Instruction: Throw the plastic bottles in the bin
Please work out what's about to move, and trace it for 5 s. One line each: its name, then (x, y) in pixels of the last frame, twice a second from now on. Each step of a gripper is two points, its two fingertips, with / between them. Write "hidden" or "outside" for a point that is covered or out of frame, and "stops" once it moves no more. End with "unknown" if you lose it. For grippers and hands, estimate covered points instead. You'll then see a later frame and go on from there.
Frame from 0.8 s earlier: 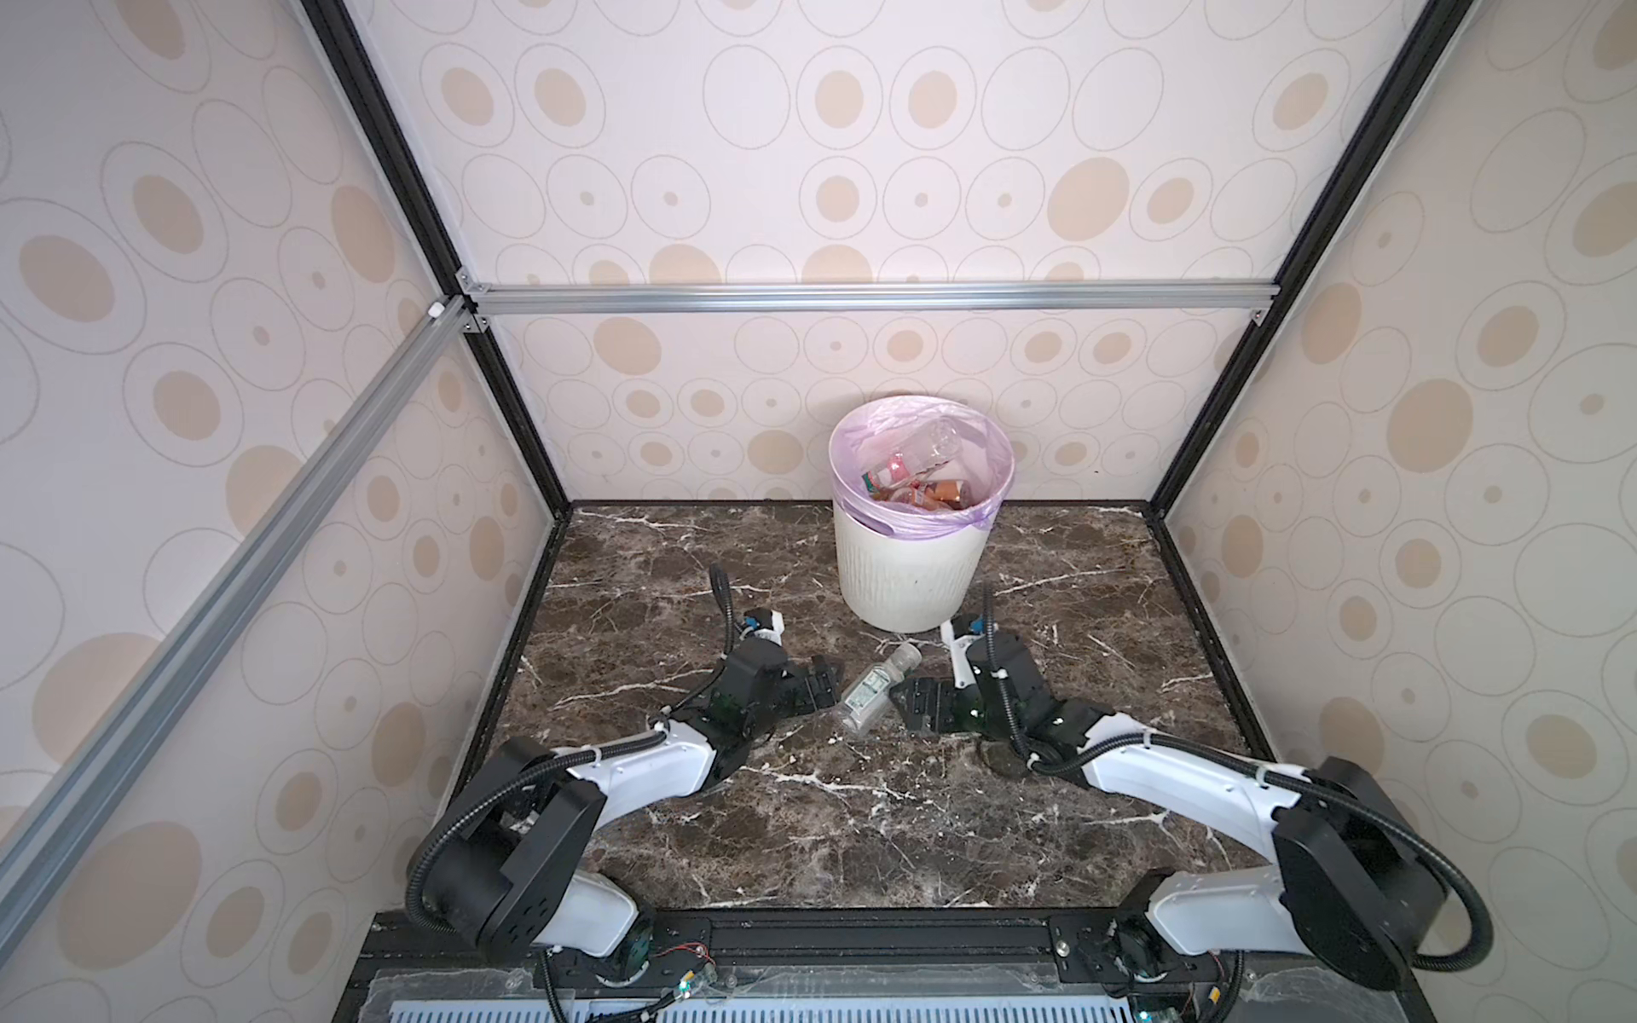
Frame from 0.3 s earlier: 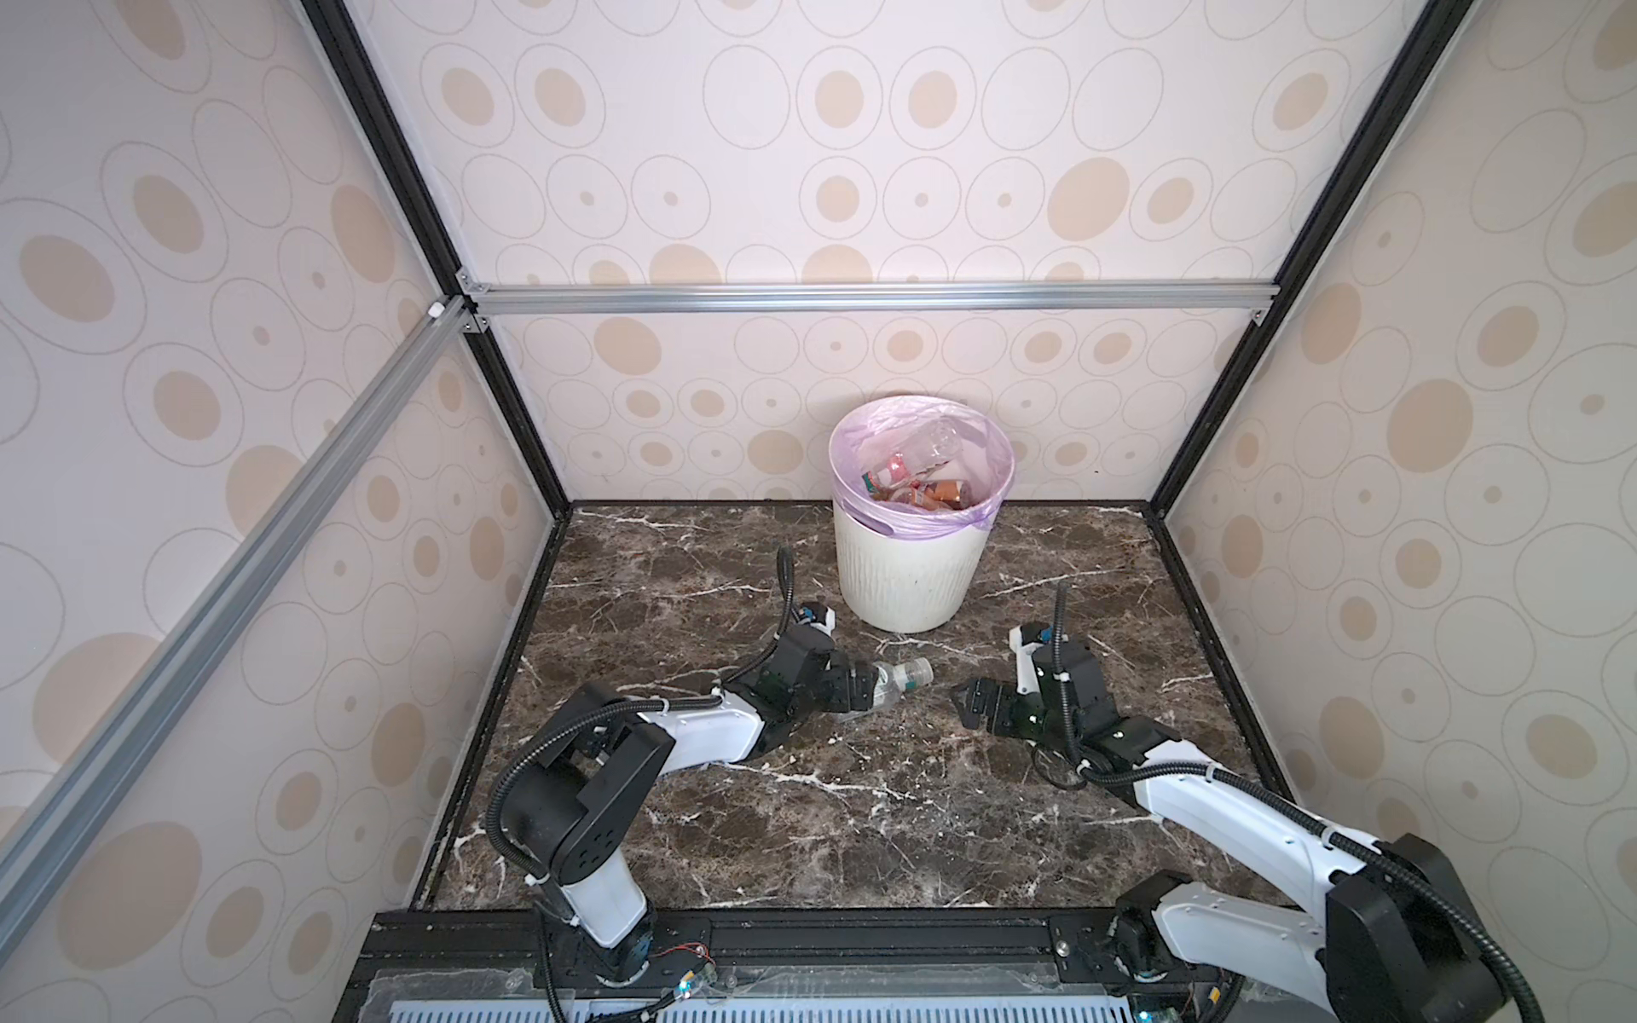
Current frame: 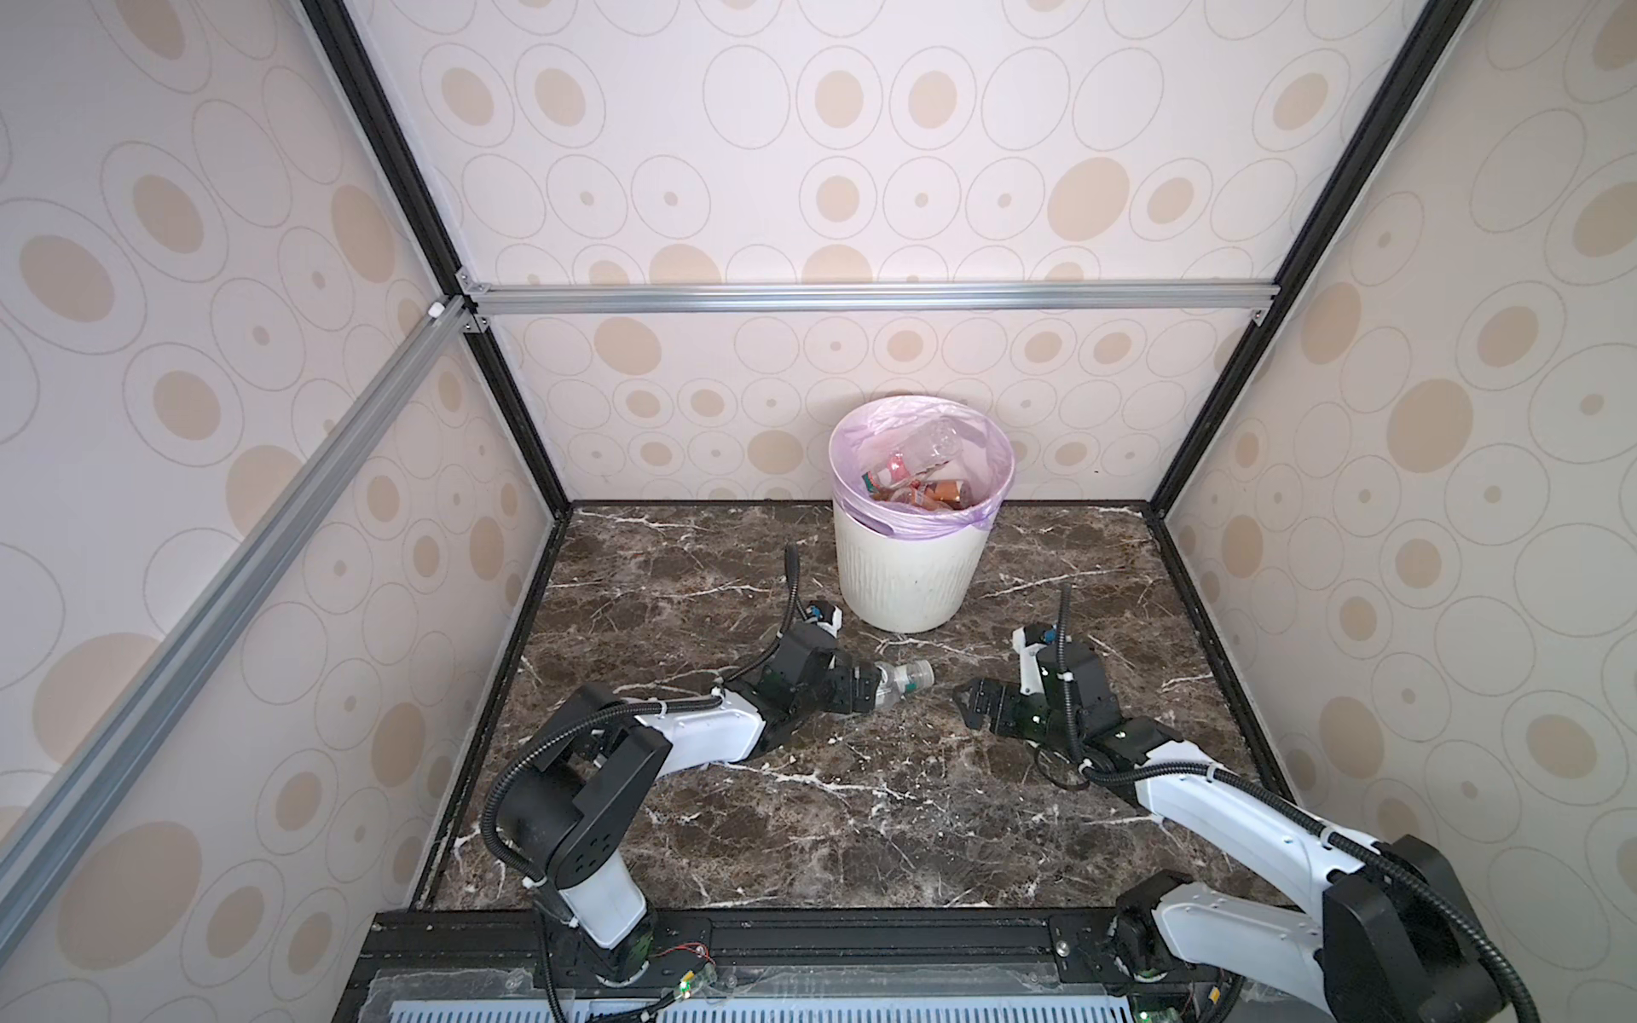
clear plastic bottle with white-green label: (885, 683) (888, 685) (885, 685) (883, 683) (884, 683) (880, 681) (877, 680) (895, 668) (929, 674) (940, 661) (936, 650)
robot's left gripper: (823, 669)/(879, 675) (829, 668)/(887, 675) (833, 671)/(890, 679) (830, 676)/(888, 686) (839, 673)/(896, 692) (839, 680)/(886, 706) (852, 699)/(882, 717) (872, 685)/(903, 702) (913, 692)/(944, 712) (916, 677)/(948, 698) (907, 669)/(957, 698)
robot's right gripper: (956, 693)/(1009, 703) (958, 697)/(1011, 707) (958, 696)/(1012, 707) (961, 697)/(1014, 707) (961, 696)/(1014, 706) (961, 697)/(1015, 707) (963, 696)/(1016, 708) (961, 680)/(1010, 698) (944, 646)/(986, 668) (921, 650)/(958, 667) (927, 643)/(954, 653)

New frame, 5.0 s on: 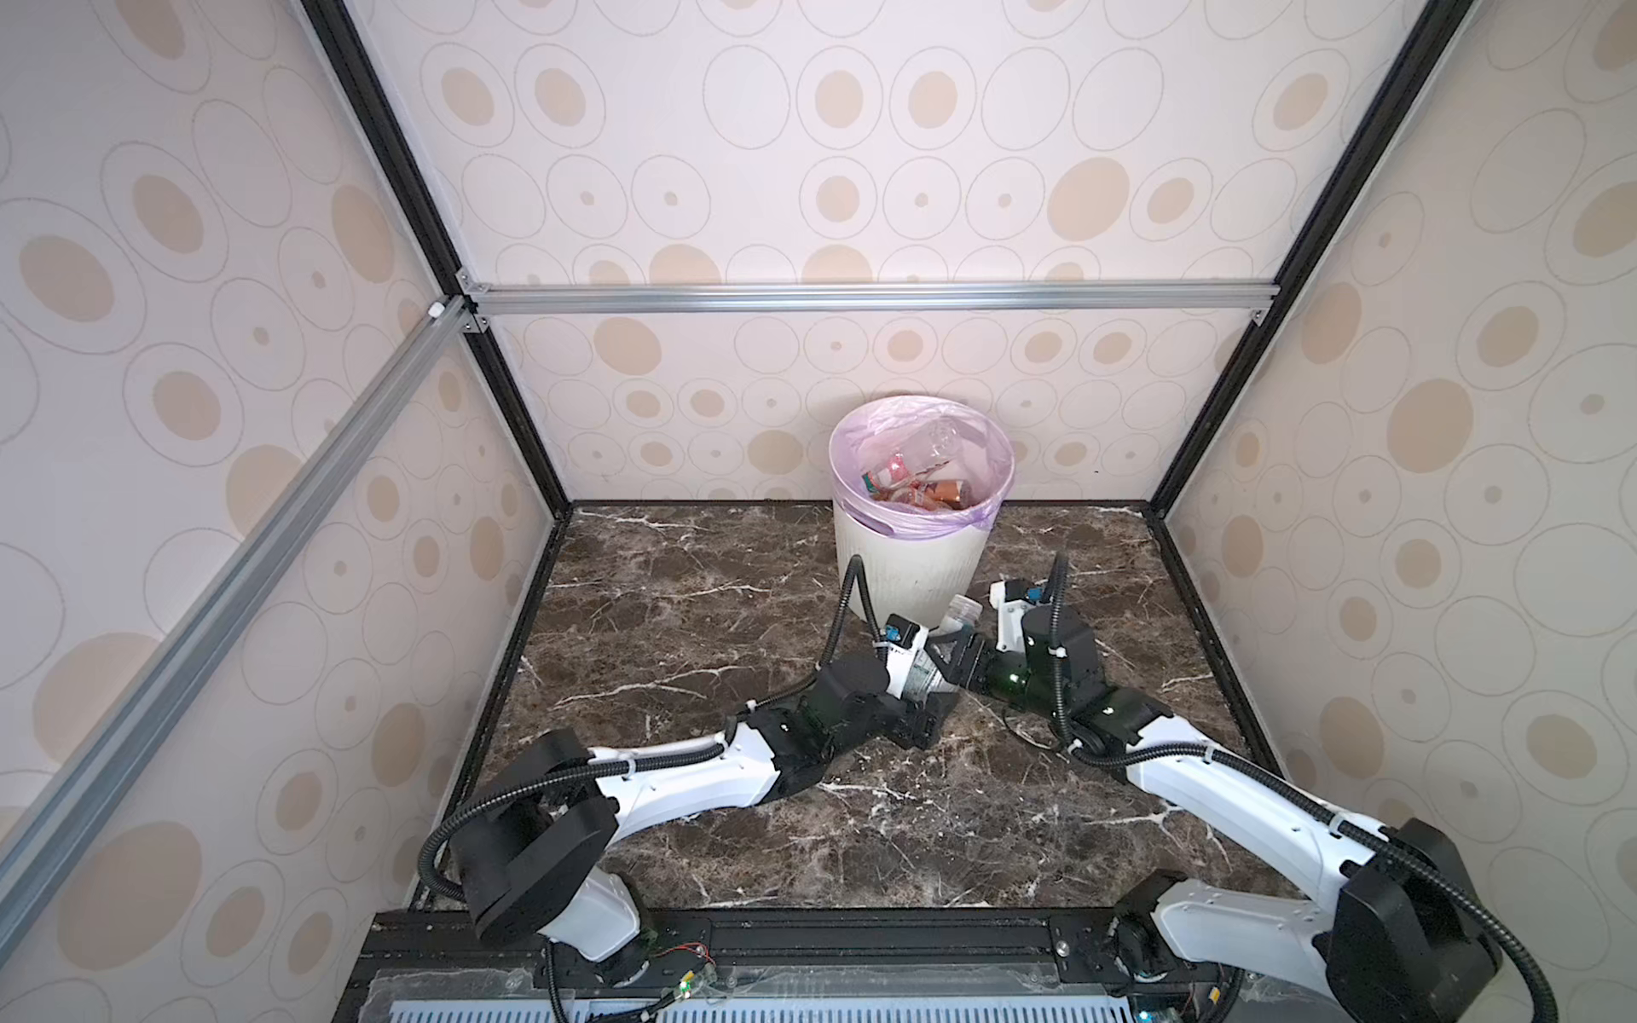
clear plastic bottle with white-green label: (936, 650) (995, 481) (1069, 350) (941, 469) (954, 476) stops
robot's left gripper: (907, 669)/(957, 698) (878, 655)/(939, 689) (850, 656)/(913, 688) (849, 662)/(911, 695) (851, 666)/(913, 699) (728, 593)/(804, 599) (557, 690)/(627, 656) (574, 666)/(641, 642) (598, 648)/(665, 635) stops
robot's right gripper: (927, 643)/(954, 653) (980, 471)/(1013, 480) (1051, 338)/(1088, 355) (953, 431)/(1007, 458) (1001, 390)/(1059, 418) (1031, 479)/(1095, 502) (1072, 625)/(1142, 647) (1082, 652)/(1151, 673) (1083, 640)/(1151, 660) (1060, 643)/(1126, 653) (1052, 640)/(1117, 648)

